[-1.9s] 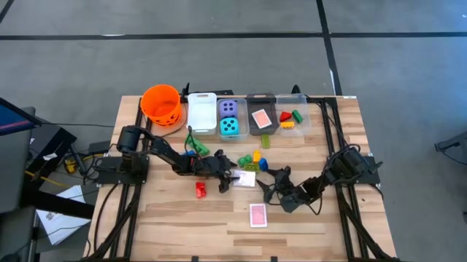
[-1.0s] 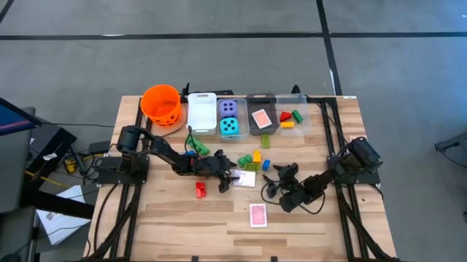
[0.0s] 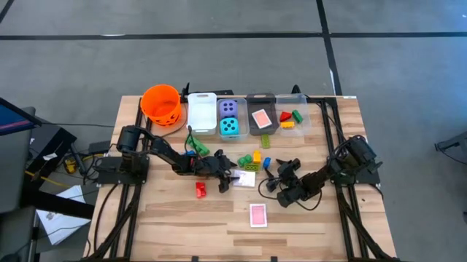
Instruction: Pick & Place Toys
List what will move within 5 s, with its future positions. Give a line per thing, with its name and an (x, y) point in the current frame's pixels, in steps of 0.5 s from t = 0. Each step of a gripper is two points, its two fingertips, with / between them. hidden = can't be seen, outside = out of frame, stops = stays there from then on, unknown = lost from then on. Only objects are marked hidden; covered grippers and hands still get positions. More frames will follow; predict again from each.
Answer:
small blue brick: (266, 163) (266, 162) (266, 161) (267, 161) (266, 162) (273, 143) (279, 123) (284, 107) stops
robot's right gripper: (267, 167)/(277, 158) (264, 167)/(274, 158) (260, 165)/(270, 156) (258, 164)/(266, 157) (260, 163)/(264, 159) (278, 127)/(284, 125) (287, 108)/(295, 106) (275, 120)/(289, 114) (265, 153)/(276, 145) (265, 154)/(276, 150) (258, 151)/(269, 148)

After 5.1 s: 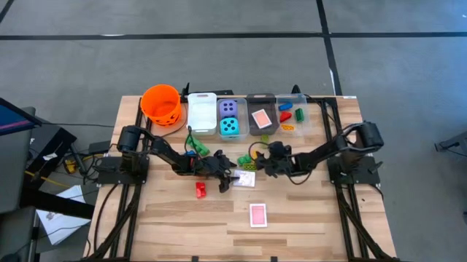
lime green brick: (265, 140) (265, 140) (266, 140) hidden hidden hidden hidden hidden hidden (281, 132) hidden
robot's right gripper: (256, 151)/(267, 147) (251, 148)/(263, 142) (258, 144)/(271, 141) (260, 143)/(272, 140) (259, 144)/(272, 142) (260, 146)/(271, 144) (262, 145)/(267, 144) (262, 151)/(267, 150) (266, 150)/(273, 148) (288, 131)/(296, 130) (296, 114)/(306, 112)

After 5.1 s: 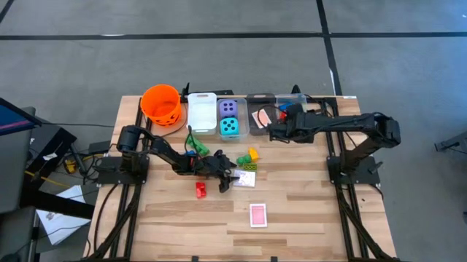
robot's left gripper: (236, 168)/(238, 179) (236, 169)/(238, 180) (239, 176)/(240, 186) (243, 178)/(242, 192) (235, 178)/(237, 194) (235, 170)/(238, 189) (230, 167)/(233, 186) (231, 165)/(232, 184) (233, 171)/(233, 189) (234, 172)/(234, 189) (237, 179)/(238, 192)
robot's right gripper: (295, 113)/(306, 110) (277, 126)/(292, 118) (271, 179)/(284, 163) (268, 191)/(278, 174) (266, 184)/(277, 169) stops

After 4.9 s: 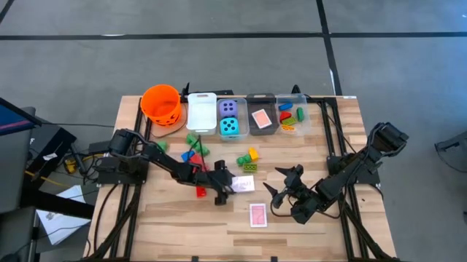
white playing card box: (243, 184) (243, 170) (221, 131) (202, 107) (204, 102) (230, 105) (256, 99) (256, 108) (259, 111) stops
robot's left gripper: (236, 178)/(236, 192) (238, 165)/(240, 180) (208, 127)/(217, 139) (191, 109)/(203, 117) (190, 107)/(202, 113) (220, 105)/(229, 115) (245, 99)/(253, 109) (246, 93)/(256, 106) (246, 113)/(254, 128) (242, 163)/(242, 181) (236, 157)/(240, 173)

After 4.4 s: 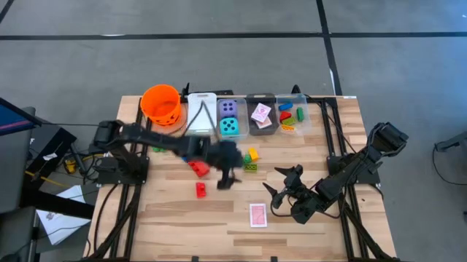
short green block: (244, 160) (244, 160) (244, 160) (244, 159) (245, 155) (245, 151) (221, 127) (202, 108) (198, 106) stops
robot's left gripper: (243, 163)/(241, 180) (238, 159)/(242, 176) (237, 160)/(241, 175) (237, 154)/(243, 168) (238, 161)/(241, 166) (242, 155)/(244, 160) (211, 122)/(215, 127) (196, 109)/(201, 113) (195, 108)/(203, 114) (211, 149)/(212, 158) (203, 170)/(202, 179)

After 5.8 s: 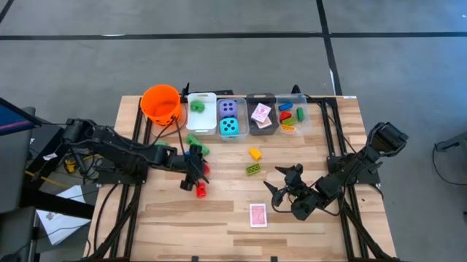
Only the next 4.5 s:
large red block: (198, 165) (200, 165) (201, 165) (203, 164) (205, 162) (207, 160) (208, 158) stops
robot's left gripper: (207, 163)/(204, 176) (202, 160)/(198, 173) (199, 158)/(194, 171) (207, 160)/(202, 172) (209, 158)/(205, 170) (208, 153)/(204, 165) (213, 152)/(209, 164) (215, 148)/(214, 160) (214, 152)/(213, 164) (214, 152)/(214, 164)

